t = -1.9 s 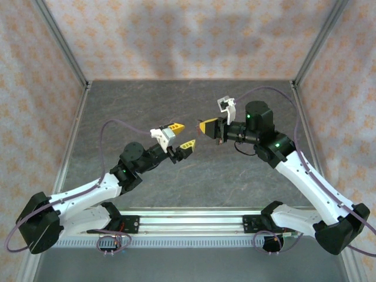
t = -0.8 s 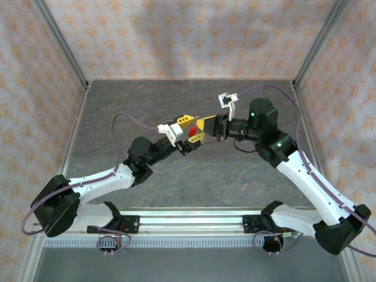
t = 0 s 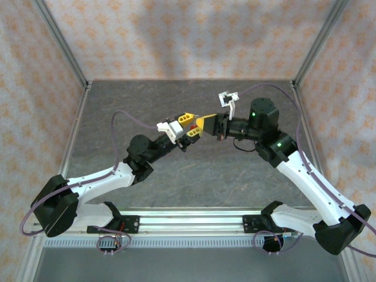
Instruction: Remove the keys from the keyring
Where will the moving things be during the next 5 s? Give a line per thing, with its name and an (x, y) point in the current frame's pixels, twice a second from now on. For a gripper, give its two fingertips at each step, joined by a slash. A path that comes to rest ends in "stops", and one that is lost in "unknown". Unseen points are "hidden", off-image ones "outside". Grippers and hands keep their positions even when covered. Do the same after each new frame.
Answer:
metal keyring with red tag: (194, 122) (194, 121) (193, 121) (194, 121) (194, 120) (195, 121) (197, 123) (199, 126) (202, 130) (204, 135) (204, 137)
silver key: (197, 119) (197, 119) (197, 119) (198, 118) (199, 118) (200, 119) (203, 123) (206, 127) (208, 131) (210, 136) (211, 140)
robot's left gripper: (196, 116)/(202, 125) (198, 118)/(201, 122) (197, 118)/(198, 120) (196, 117)/(199, 121) (196, 116)/(200, 121) (198, 117)/(199, 118) (198, 120)/(199, 121) (201, 127)/(201, 127) (204, 132)/(204, 132) (205, 134)/(205, 134) (206, 136)/(206, 136)
robot's right gripper: (198, 121)/(198, 121) (198, 121)/(198, 121) (198, 121)/(198, 121) (199, 120)/(199, 120) (199, 120)/(199, 120) (199, 120)/(199, 120) (203, 121)/(203, 121) (207, 129)/(207, 129) (209, 135)/(209, 135) (210, 138)/(210, 138) (211, 141)/(211, 141)

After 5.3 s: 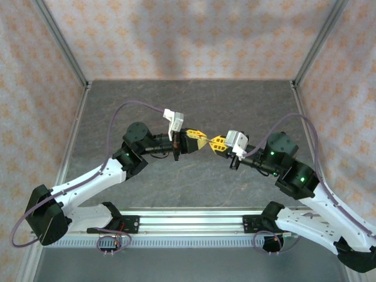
metal keyring with red tag: (204, 139) (203, 139) (202, 140) (201, 141) (199, 140) (196, 138) hidden hidden hidden hidden hidden
robot's left gripper: (206, 137)/(206, 137) (205, 137)/(205, 137) (203, 137)/(203, 137) (202, 139)/(202, 139) (201, 138)/(201, 138) (198, 137)/(198, 137) (193, 131)/(193, 132) (190, 129)/(191, 130) (191, 129)/(191, 130) (192, 134)/(192, 134) (182, 122)/(188, 128)
robot's right gripper: (211, 143)/(211, 143) (208, 142)/(208, 142) (207, 143)/(207, 142) (205, 144)/(205, 144) (201, 143)/(201, 143) (196, 140)/(196, 140) (188, 134)/(188, 134) (185, 131)/(185, 131) (183, 131)/(184, 131) (184, 136)/(184, 136) (183, 127)/(183, 127)

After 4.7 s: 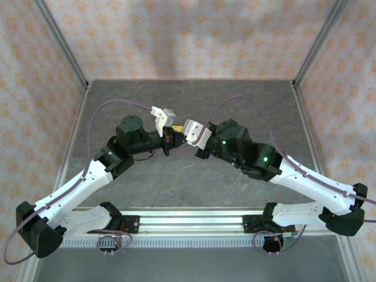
metal keyring with red tag: hidden hidden (185, 118) (194, 119) (193, 121) (191, 121) (189, 119) (188, 117) stops
silver key: hidden hidden (187, 116) (197, 116) (195, 118) (194, 119) (192, 117) (189, 116) stops
robot's left gripper: (191, 132)/(191, 133) (177, 122)/(187, 131) (172, 130)/(184, 145) (156, 123)/(175, 135) (167, 118)/(182, 128) (177, 116)/(188, 125) (182, 116)/(191, 124) (185, 118)/(192, 125) (185, 117)/(192, 123) (181, 115)/(190, 122) (177, 115)/(187, 124)
robot's right gripper: (184, 134)/(184, 133) (183, 123)/(183, 123) (187, 116)/(188, 116) (198, 119)/(198, 119) (198, 120)/(198, 120) (194, 119)/(194, 119) (191, 118)/(191, 118) (190, 117)/(190, 117) stops

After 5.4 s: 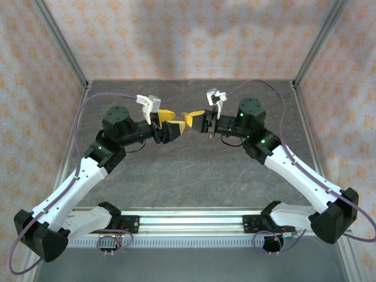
metal keyring with red tag: (184, 117) (183, 116) (182, 115) (179, 116) (178, 116) (178, 116) (177, 116) (177, 117) (178, 118) (186, 113) (191, 122)
silver key: (186, 115) (185, 114) (185, 112) (184, 110) (182, 109) (182, 109) (183, 108) (185, 109) (186, 113) (192, 111) (197, 119)
robot's left gripper: (175, 114)/(185, 123) (175, 114)/(185, 123) (177, 109)/(180, 116) (182, 106)/(179, 111) (182, 107)/(177, 111) (182, 109)/(179, 112) (181, 109)/(180, 110) (180, 108)/(180, 108) (180, 109)/(180, 109) (173, 103)/(171, 105) (161, 113)/(166, 117)
robot's right gripper: (186, 118)/(186, 118) (185, 119)/(185, 119) (184, 113)/(184, 113) (184, 112)/(184, 112) (182, 110)/(182, 110) (182, 109)/(182, 109) (182, 109)/(182, 109) (184, 109)/(184, 109) (185, 118)/(185, 117) (192, 113)/(192, 113) (197, 121)/(197, 121)

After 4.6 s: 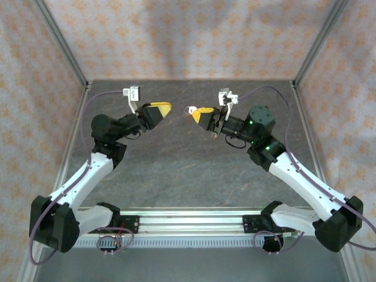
metal keyring with red tag: (187, 112) (192, 125) (189, 127) (189, 128) stops
silver key: (193, 110) (197, 122) (194, 124) (193, 125) stops
robot's left gripper: (170, 104)/(170, 107) (160, 116)/(166, 119) (164, 123)/(170, 127) (178, 123)/(182, 129) (182, 123)/(186, 130) (185, 122)/(187, 126) (185, 124)/(187, 128) (186, 127)/(186, 128) (186, 124)/(186, 124) (183, 119)/(184, 122) (182, 121)/(184, 127)
robot's right gripper: (194, 113)/(194, 113) (198, 123)/(198, 123) (194, 126)/(194, 126) (194, 125)/(194, 125) (194, 128)/(194, 128) stops

